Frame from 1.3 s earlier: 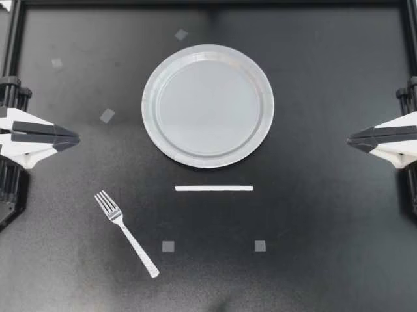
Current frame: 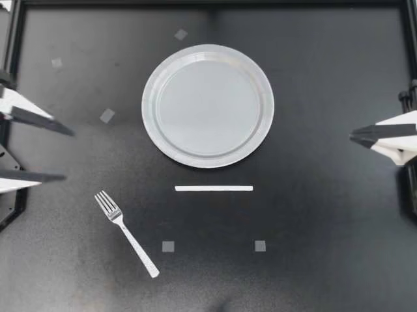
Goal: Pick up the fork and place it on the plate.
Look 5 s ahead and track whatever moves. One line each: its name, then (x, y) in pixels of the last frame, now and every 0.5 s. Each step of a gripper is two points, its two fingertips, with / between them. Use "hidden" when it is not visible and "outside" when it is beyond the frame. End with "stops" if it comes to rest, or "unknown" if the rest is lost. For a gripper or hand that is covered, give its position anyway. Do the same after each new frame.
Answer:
white plastic fork: (126, 232) (126, 232) (126, 232) (126, 232) (126, 232) (126, 232) (126, 232) (154, 214) (182, 197) (188, 158) (211, 166)
robot's left gripper: (72, 126)/(59, 182) (107, 171)/(86, 208) (137, 216)/(113, 244) (137, 217)/(114, 243) (137, 215)/(115, 241) (131, 223)/(120, 235) (129, 224)/(120, 234) (128, 228)/(127, 230) (175, 194)/(174, 198) (175, 166)/(175, 169) (204, 172)/(204, 172)
robot's right gripper: (358, 133)/(358, 133) (354, 115)/(354, 115) (352, 120)/(352, 120) (353, 121)/(353, 121) (353, 122)/(353, 122) (353, 123)/(353, 123) (354, 123)/(354, 123) (355, 123)/(355, 123) (347, 121)/(347, 120) (332, 125)/(344, 72) (282, 105)/(285, 79)

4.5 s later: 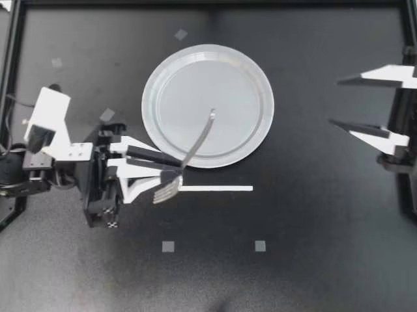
white plastic fork: (188, 158) (211, 166) (225, 168) (232, 170) (236, 173) (236, 175) (240, 164) (250, 141) (268, 126) (285, 131) (284, 142)
robot's left gripper: (175, 166)/(175, 169) (204, 172)/(204, 172) (221, 175)/(220, 174) (224, 176)/(224, 175) (230, 181)/(230, 180) (228, 181)/(228, 180) (228, 176)/(223, 180) (181, 145)/(181, 198) (174, 158)/(169, 216) (170, 151)/(163, 212) (169, 151)/(163, 212)
robot's right gripper: (332, 125)/(344, 72) (282, 105)/(285, 79) (263, 116)/(267, 95) (257, 128)/(260, 107) (255, 124)/(256, 114) (253, 125)/(254, 122) (253, 128)/(254, 125) (289, 136)/(289, 128) (300, 148)/(302, 143) (325, 164)/(327, 159) (320, 179)/(323, 175)

